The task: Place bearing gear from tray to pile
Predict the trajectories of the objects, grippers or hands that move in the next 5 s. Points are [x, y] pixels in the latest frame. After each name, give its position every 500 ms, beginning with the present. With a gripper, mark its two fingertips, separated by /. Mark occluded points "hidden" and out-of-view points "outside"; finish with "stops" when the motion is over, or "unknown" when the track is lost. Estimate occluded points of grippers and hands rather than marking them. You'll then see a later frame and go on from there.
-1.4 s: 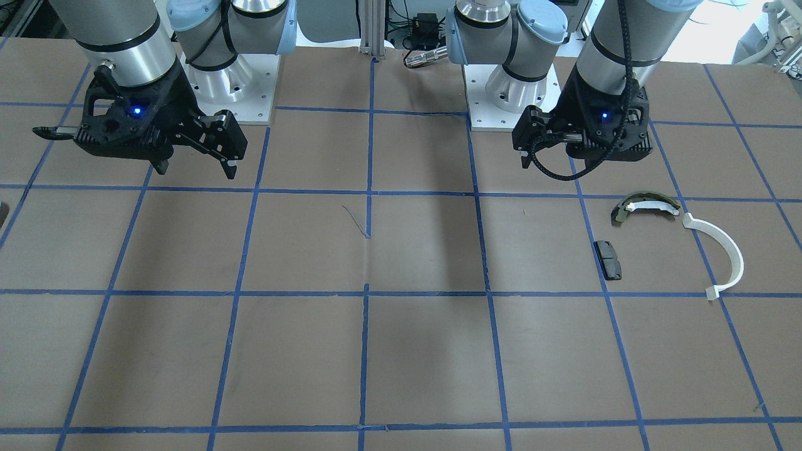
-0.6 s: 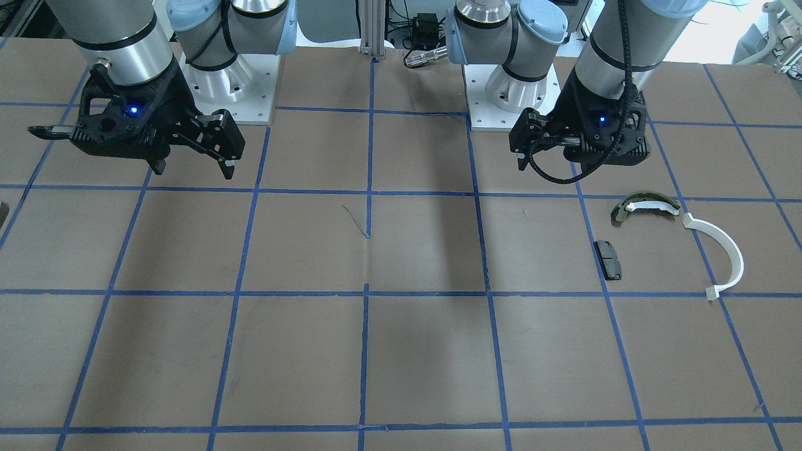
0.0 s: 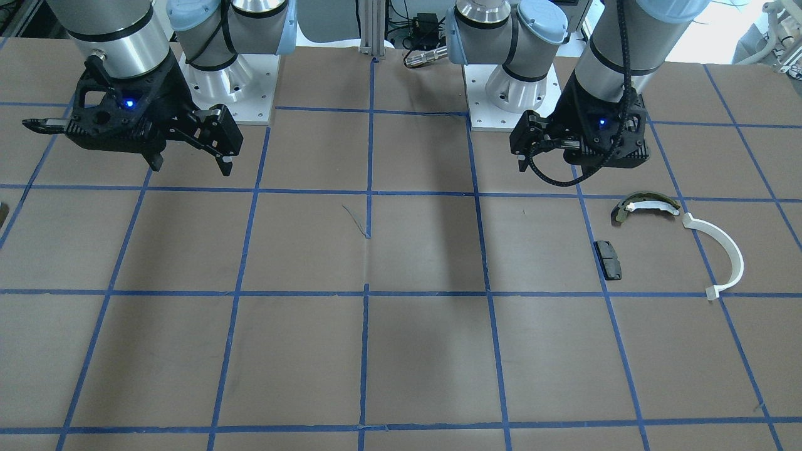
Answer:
robot's right gripper: [226, 170]/[162, 165] [226, 170]/[163, 165] [137, 184]/[73, 177] outside outside outside outside outside outside stops

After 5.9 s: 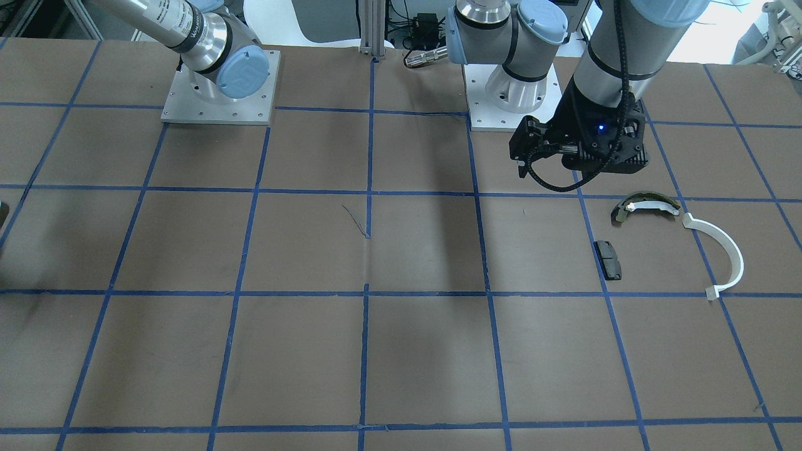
robot's left gripper: [580, 178]/[522, 174] [581, 176]/[524, 173] [583, 181]/[525, 177] [583, 182]/[526, 177] [583, 182]/[526, 177] [582, 186]/[525, 182] [579, 190]/[523, 186] [540, 198]/[486, 194] [465, 229]/[416, 221] [435, 257]/[390, 249] [431, 268]/[388, 261]
robot's right gripper: outside outside [24, 249]/[12, 258] [150, 273]/[138, 280] [303, 270]/[291, 273] [401, 260]/[389, 261] [406, 266]/[370, 269] [327, 289]/[278, 289] [174, 306]/[124, 298] [32, 277]/outside outside

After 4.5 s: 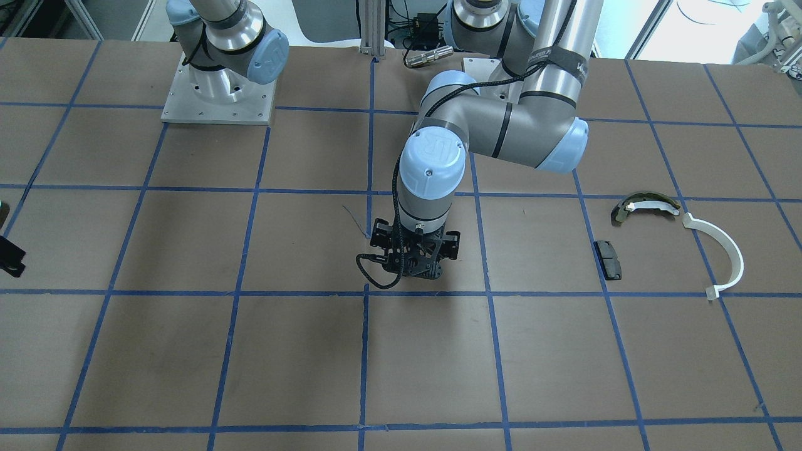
robot's left gripper: [435, 259]/[389, 251] [431, 268]/[388, 261] [430, 267]/[391, 260] [422, 268]/[397, 263] [414, 267]/[405, 265] [424, 270]/[414, 268] [518, 288]/[507, 288] [643, 289]/[632, 288] [685, 274]/[676, 274] [656, 260]/[647, 260] [659, 256]/[641, 256]
robot's right gripper: [22, 273]/outside outside outside outside outside outside outside outside [20, 273]/[7, 274] [175, 294]/[163, 294] [331, 268]/[320, 267]

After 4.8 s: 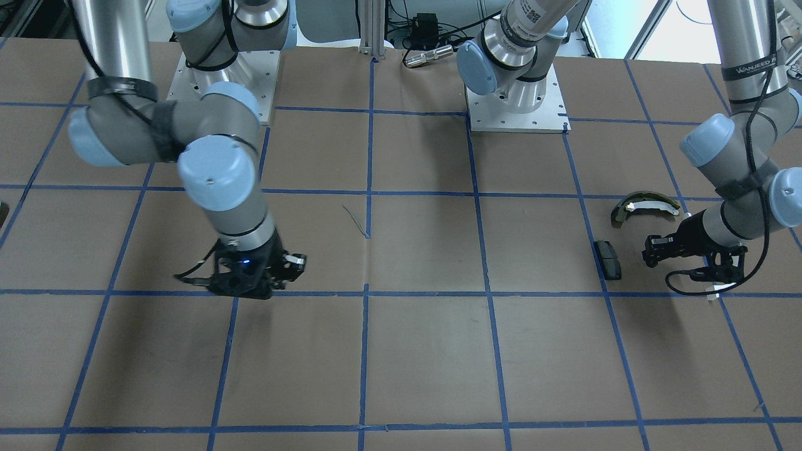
robot's left gripper: [653, 257]/[643, 257] [680, 256]/[645, 255] [687, 272]/[642, 266] [641, 287]/[594, 279] [557, 290]/[509, 283] [475, 278]/[428, 271] [428, 267]/[384, 260] [419, 260]/[379, 253] [414, 258]/[381, 253] [404, 260]/[393, 258] [461, 275]/[449, 273]
robot's right gripper: [282, 283]/[270, 281] [385, 246]/[374, 244] [397, 244]/[386, 242] [382, 258]/[340, 253] [300, 250]/[247, 248] [258, 200]/[197, 201] [246, 187]/[183, 189] [235, 160]/[169, 160] [238, 157]/[172, 158] [232, 159]/[166, 158] [230, 160]/[164, 159]

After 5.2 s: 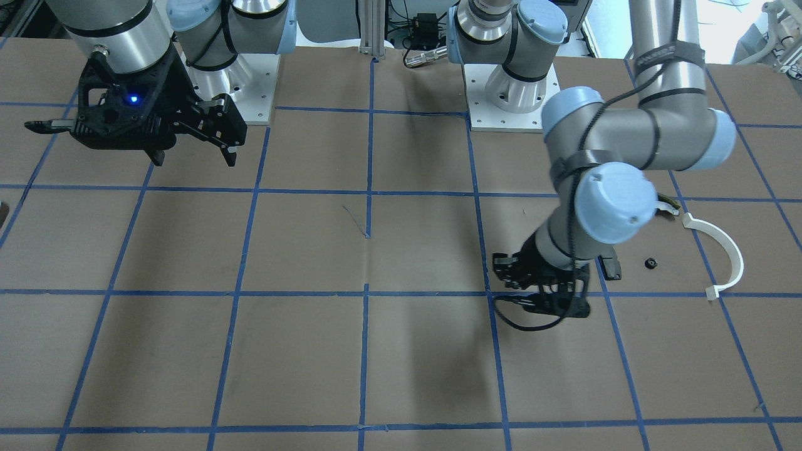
robot's left gripper: [522, 283]/[510, 282] [658, 272]/[647, 270] [688, 261]/[679, 260] [681, 263]/[672, 262] [677, 264]/[668, 263] [680, 263]/[664, 262] [708, 267]/[670, 264] [684, 263]/[637, 260] [601, 245]/[547, 236] [552, 208]/[498, 192] [555, 173]/[499, 157]
robot's right gripper: [230, 161]/[164, 160] [230, 162]/[163, 161] [230, 164]/[164, 163] [231, 165]/[165, 164] [231, 165]/[165, 164] [234, 165]/[169, 165] [237, 165]/[171, 165] [237, 165]/[172, 165] [238, 165]/[173, 166] stops

